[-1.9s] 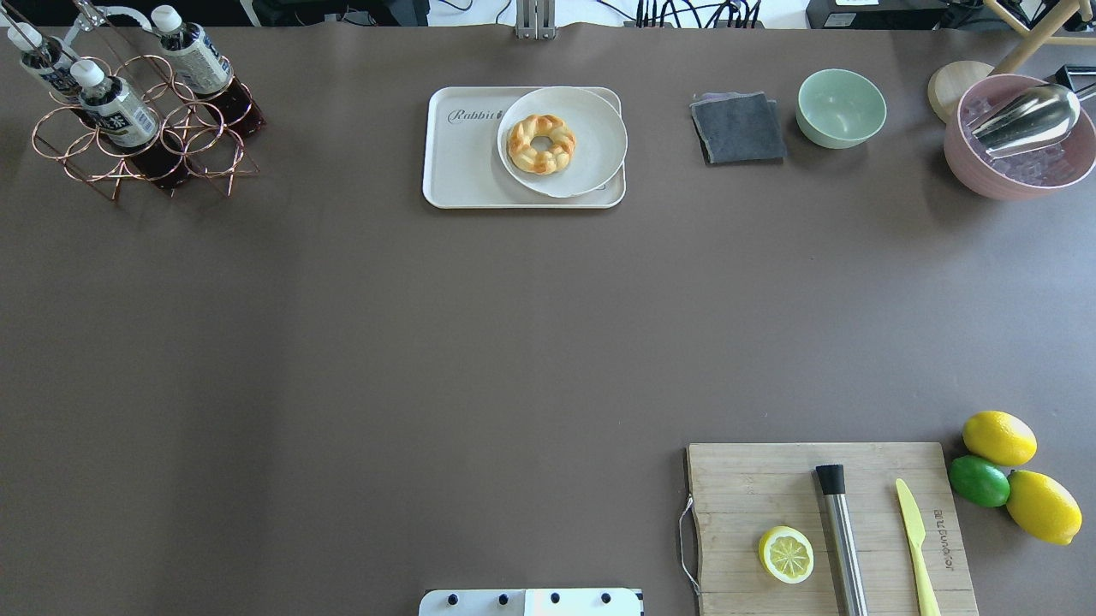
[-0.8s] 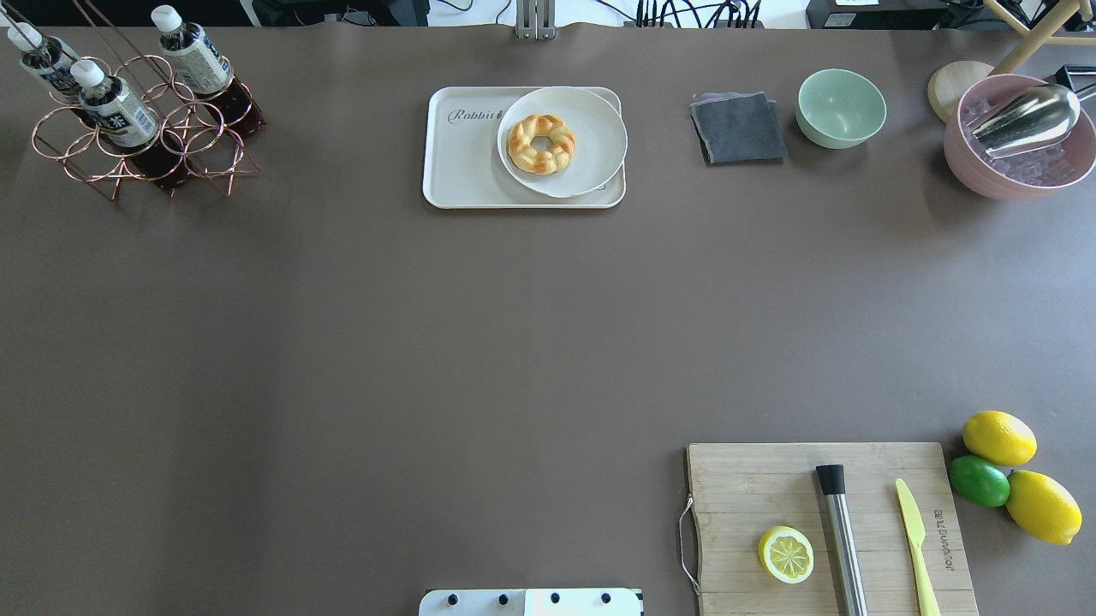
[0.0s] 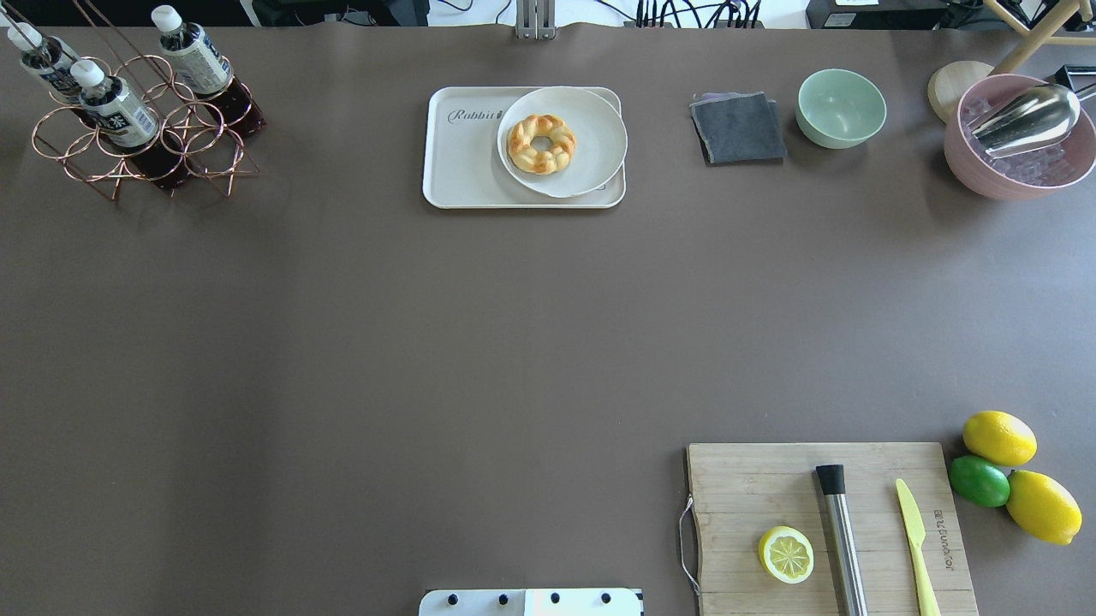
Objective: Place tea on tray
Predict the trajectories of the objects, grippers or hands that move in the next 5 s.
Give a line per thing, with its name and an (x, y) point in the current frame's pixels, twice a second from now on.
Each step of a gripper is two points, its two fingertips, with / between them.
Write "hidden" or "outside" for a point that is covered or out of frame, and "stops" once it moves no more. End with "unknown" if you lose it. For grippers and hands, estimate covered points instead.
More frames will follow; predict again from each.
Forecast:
robot's left gripper: outside outside outside outside outside outside outside outside (3, 103)/(71, 108) (58, 74)/(124, 85) (64, 75)/(126, 89)

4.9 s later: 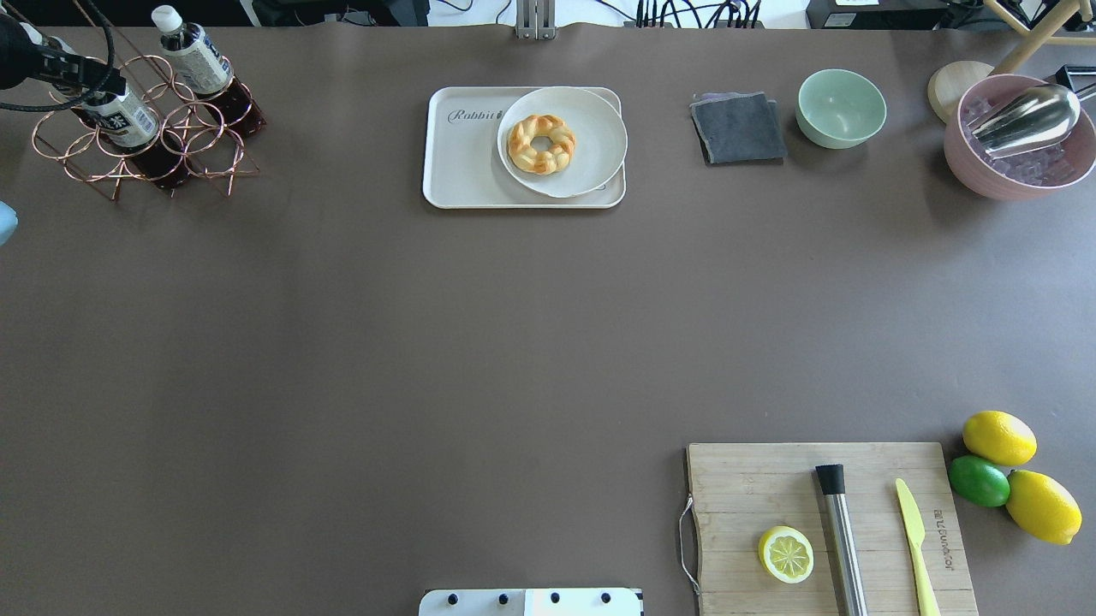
dark tea bottle with white cap: (134, 128) (134, 128) (134, 128) (134, 128) (135, 127) (137, 125) (110, 38) (220, 85) (376, 191) (457, 248) (464, 255)
robot's left gripper: (64, 74)/(127, 87) (69, 78)/(124, 89) (67, 72)/(115, 81) (72, 71)/(110, 78) (85, 61)/(110, 63) outside outside outside (360, 152)/(393, 148) (473, 260)/(503, 255) (502, 309)/(532, 305)
robot's right gripper: outside outside outside outside outside outside outside (1081, 208)/outside (924, 171)/(982, 162) (802, 181)/(866, 176) (759, 189)/(824, 184)

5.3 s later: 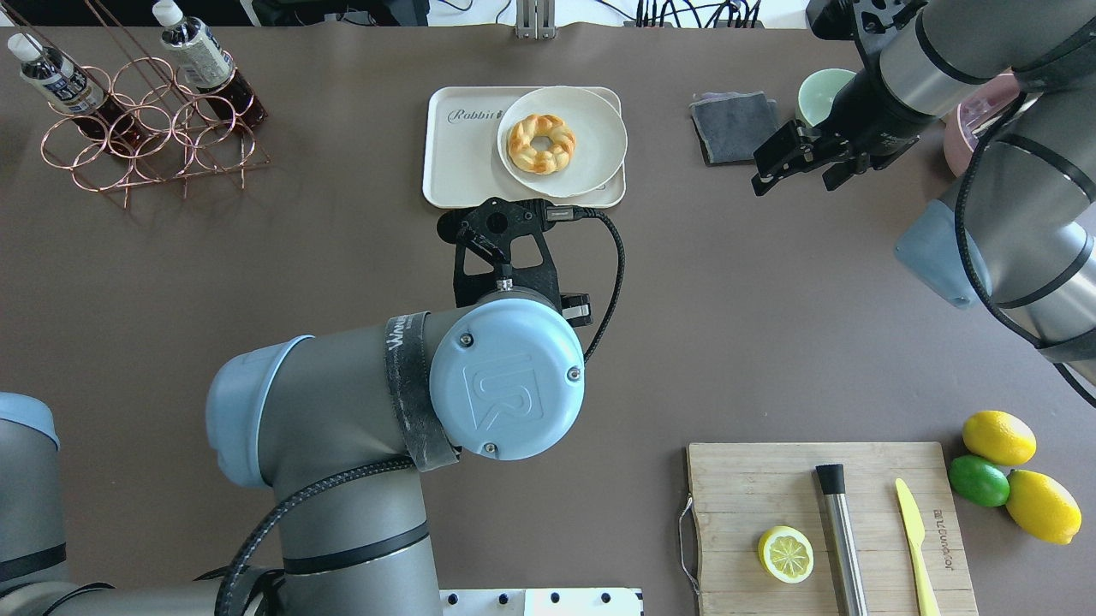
dark tea bottle with white cap: hidden hidden hidden (526, 358) (526, 358) (526, 358) (526, 358) (526, 358) (526, 358) (523, 346) (513, 303)
robot's left gripper: (504, 315)/(533, 312) (503, 322)/(532, 319) (485, 324)/(549, 317) (390, 258)/(477, 256) (280, 195)/(364, 204) (244, 177)/(326, 191) (227, 183)/(307, 198) (224, 189)/(302, 204) (227, 194)/(306, 208) (237, 196)/(314, 207) (197, 206)/(274, 216)
robot's right gripper: (751, 194)/(816, 189) (742, 199)/(807, 193) (704, 199)/(771, 194) (618, 226)/(691, 230) (543, 289)/(619, 303) (506, 342)/(582, 357) (496, 344)/(563, 356) (496, 330)/(556, 338) (499, 330)/(542, 335) (506, 324)/(535, 327) (490, 266)/(521, 267)

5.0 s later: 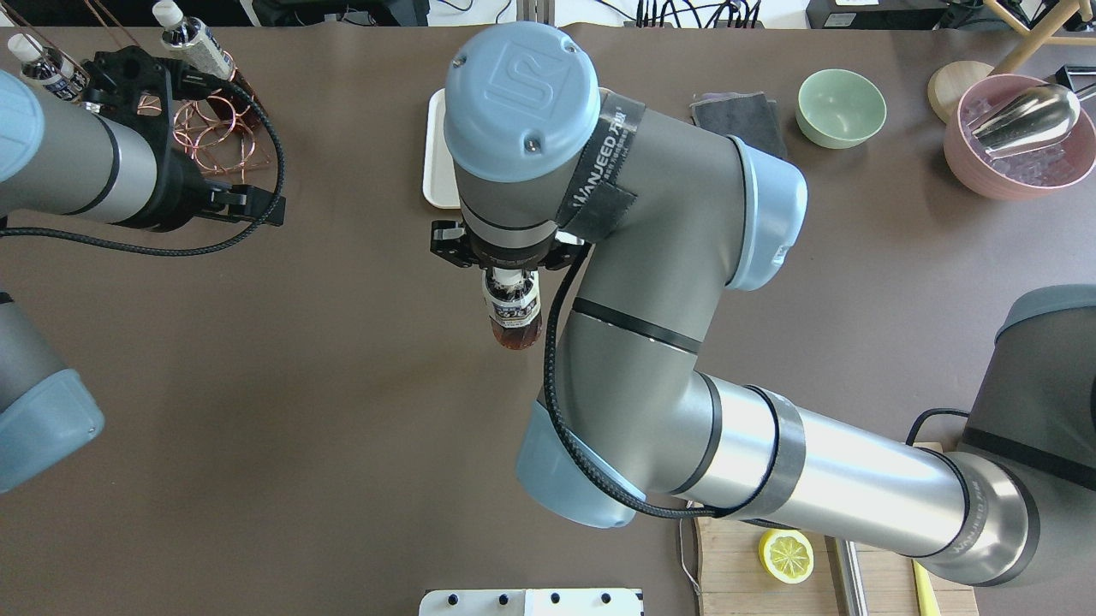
dark tea bottle with white cap: (512, 301) (476, 222) (453, 123) (456, 107) stops
robot's left gripper: (192, 207)/(270, 217) (33, 212)/(112, 230) outside outside outside outside outside outside outside outside outside
robot's right gripper: (488, 263)/(519, 263) (438, 160)/(467, 161) (424, 78)/(452, 80) (431, 57)/(456, 60) (438, 59)/(463, 62) (427, 57)/(467, 62) (400, 33)/(474, 41) (540, 40)/(613, 41) (754, 77)/(821, 77) (1008, 156)/(1073, 143) outside

